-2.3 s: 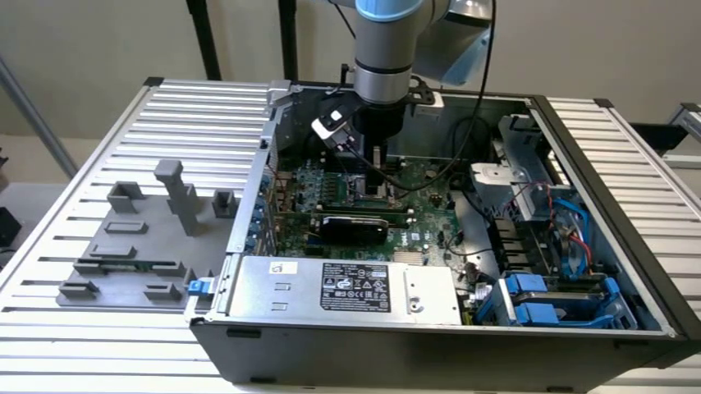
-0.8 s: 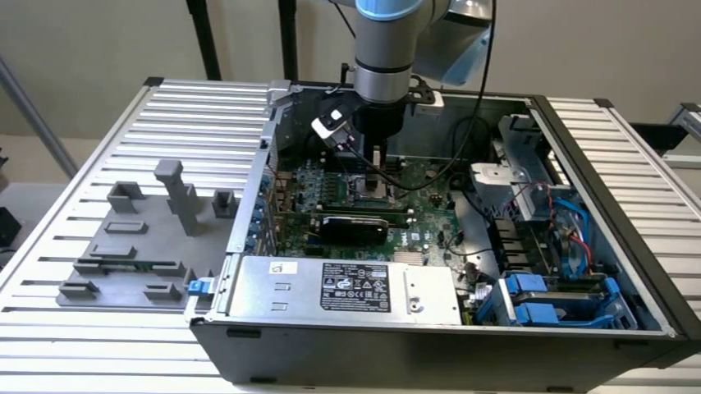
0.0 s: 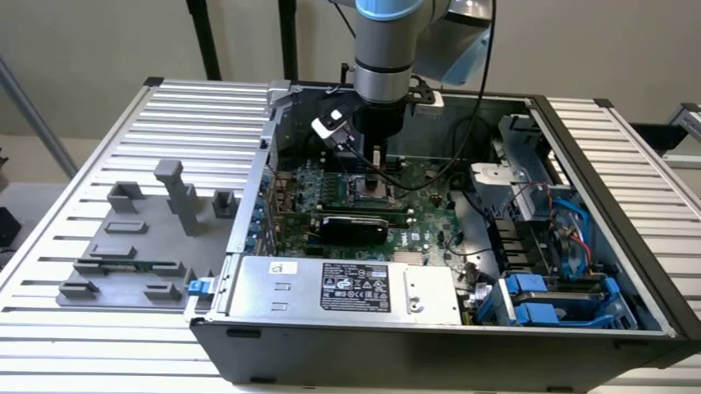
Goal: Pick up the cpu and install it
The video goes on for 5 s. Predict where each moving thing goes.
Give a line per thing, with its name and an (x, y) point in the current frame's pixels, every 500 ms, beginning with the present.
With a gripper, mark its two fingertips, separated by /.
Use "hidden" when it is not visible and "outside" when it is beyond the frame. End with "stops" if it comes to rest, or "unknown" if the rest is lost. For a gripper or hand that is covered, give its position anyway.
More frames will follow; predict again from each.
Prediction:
gripper: (371, 188)/(371, 188) (372, 188)/(372, 188) (384, 185)/(384, 184) (396, 176)/(396, 176) (411, 169)/(411, 169) (425, 167)/(425, 166) (436, 167)/(436, 167) (436, 171)/(436, 171) (434, 175)/(434, 175) (427, 175)/(427, 175) (420, 175)/(420, 175)

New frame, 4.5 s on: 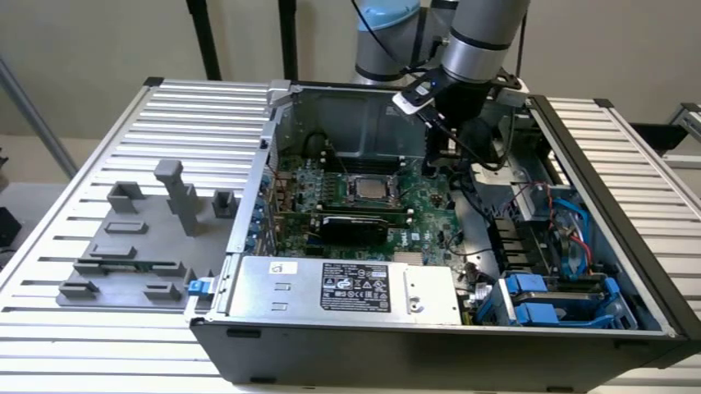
metal CPU socket retention plate: (392, 184) (392, 184) (391, 184) (386, 183) (380, 185) (373, 188) stops
gripper: (427, 175)/(427, 175) (420, 175)/(420, 175) (410, 177)/(410, 177) (396, 180)/(396, 180) (381, 182)/(381, 182) (367, 184)/(367, 184) (354, 185)/(354, 185) (351, 187)/(351, 186) (350, 188)/(350, 188) stops

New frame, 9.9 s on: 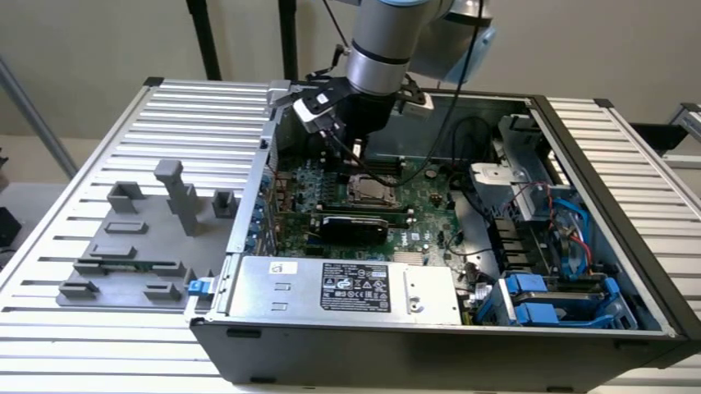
gripper: (342, 184)/(342, 184) (338, 185)/(338, 185) (332, 185)/(332, 185) (331, 184)/(331, 184) (331, 183)/(331, 183) (331, 183)/(331, 182) (331, 180)/(331, 180) (331, 178)/(331, 177) (330, 181)/(330, 180) (329, 176)/(329, 176) (327, 171)/(327, 170)

